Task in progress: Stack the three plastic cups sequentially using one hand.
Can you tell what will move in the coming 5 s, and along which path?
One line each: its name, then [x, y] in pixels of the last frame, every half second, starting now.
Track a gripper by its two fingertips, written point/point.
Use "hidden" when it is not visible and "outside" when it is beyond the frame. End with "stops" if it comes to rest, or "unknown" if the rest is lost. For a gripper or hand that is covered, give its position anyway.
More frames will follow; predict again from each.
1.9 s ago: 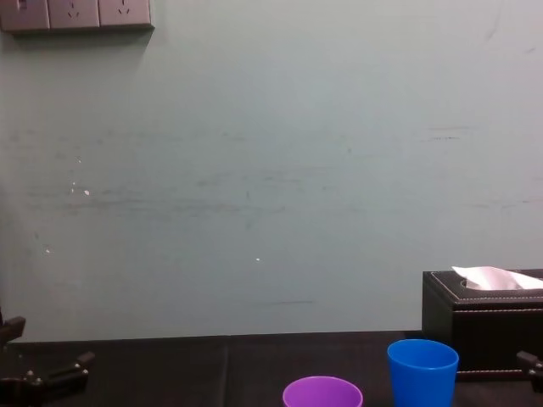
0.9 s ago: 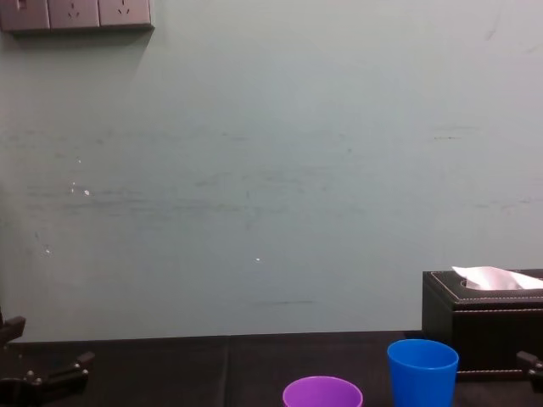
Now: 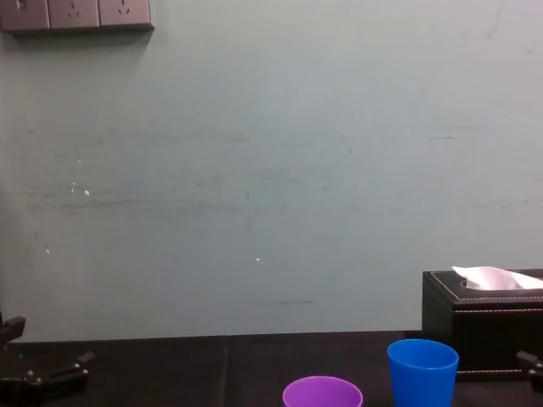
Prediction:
right gripper: [521, 360]/[541, 331] [537, 355]/[541, 326] outside outside outside outside outside outside outside outside outside

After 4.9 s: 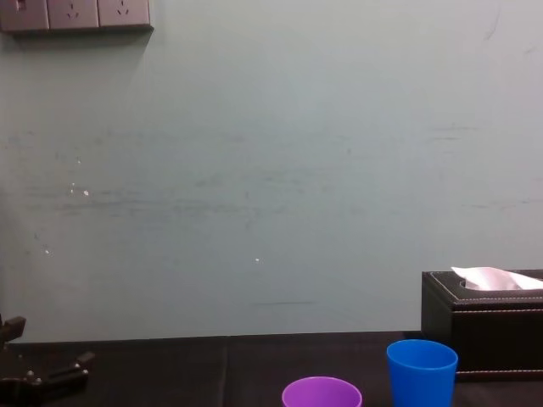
yellow-green plastic cup: hidden hidden hidden hidden hidden hidden [507, 403] [487, 351] [455, 302] [396, 313] [359, 323]
right gripper: outside outside outside outside outside outside [487, 405]/[532, 379] [464, 351]/[512, 324] [428, 297]/[478, 271] [368, 310]/[418, 279] [330, 321]/[380, 287]

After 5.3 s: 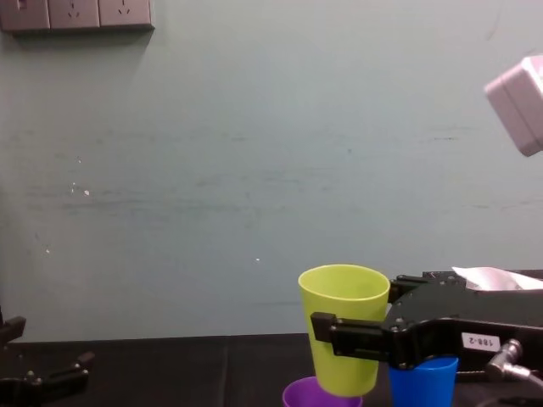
yellow-green plastic cup: [344, 328] [333, 337] [328, 344] [325, 350] [323, 357] [322, 365] [322, 383] [323, 405] stops
right gripper: [316, 326]/[367, 293] [304, 334]/[354, 301] [299, 340]/[349, 307] [295, 346]/[345, 313] [293, 354]/[343, 320] [293, 362]/[342, 328] [291, 366]/[345, 328] [293, 363]/[354, 320] [325, 357]/[384, 318] [382, 367]/[441, 331] [439, 376]/[497, 345]

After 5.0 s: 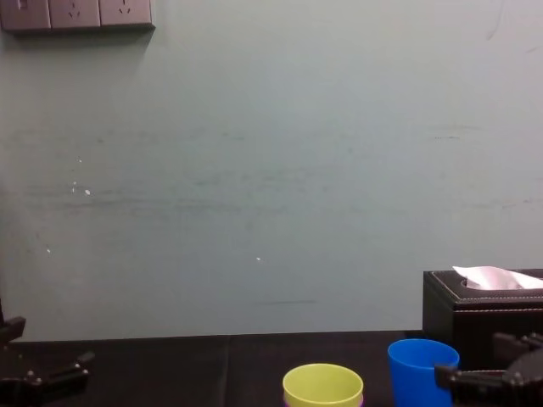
blue plastic cup: [423, 388] [423, 388] [423, 388] [423, 388] [423, 388] [423, 388] [423, 388] [423, 388] [423, 388] [427, 378] [437, 353]
right gripper: [439, 376]/[497, 345] [432, 405]/[489, 376] [421, 405]/[479, 382] [411, 405]/[467, 377] [402, 401]/[456, 370] [394, 393]/[448, 363] [388, 389]/[441, 359] [384, 385]/[438, 356] [389, 383]/[435, 358] [395, 372]/[437, 348] [403, 345]/[446, 322]

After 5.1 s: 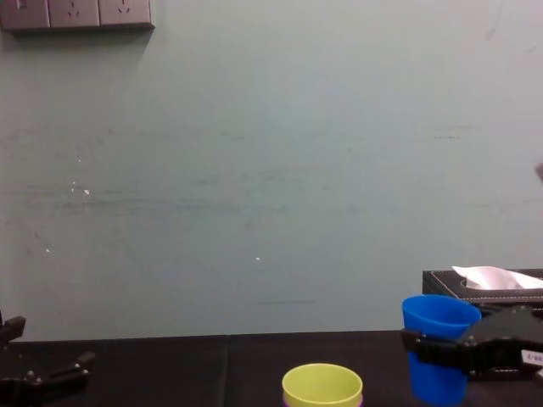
blue plastic cup: [440, 348] [438, 321] [405, 313] [374, 309] [353, 316] [336, 322] [327, 331] [322, 340] [319, 351] [319, 356] [320, 376]
right gripper: [405, 340]/[448, 317] [400, 309]/[446, 286] [367, 303]/[415, 276] [336, 300]/[384, 271] [314, 306]/[362, 277] [298, 312]/[346, 283] [289, 322]/[336, 292] [284, 332]/[330, 300] [281, 344]/[327, 311] [281, 350]/[328, 316] [279, 352]/[331, 314]

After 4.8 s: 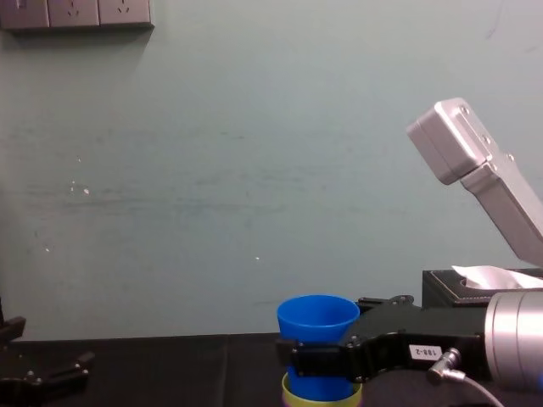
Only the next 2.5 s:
blue plastic cup: [319, 356] [322, 405] stops
right gripper: [280, 351]/[329, 315] [277, 354]/[334, 311] [331, 321]/[389, 285] [395, 304]/[454, 273] [434, 343]/[494, 314] [442, 358]/[501, 327]

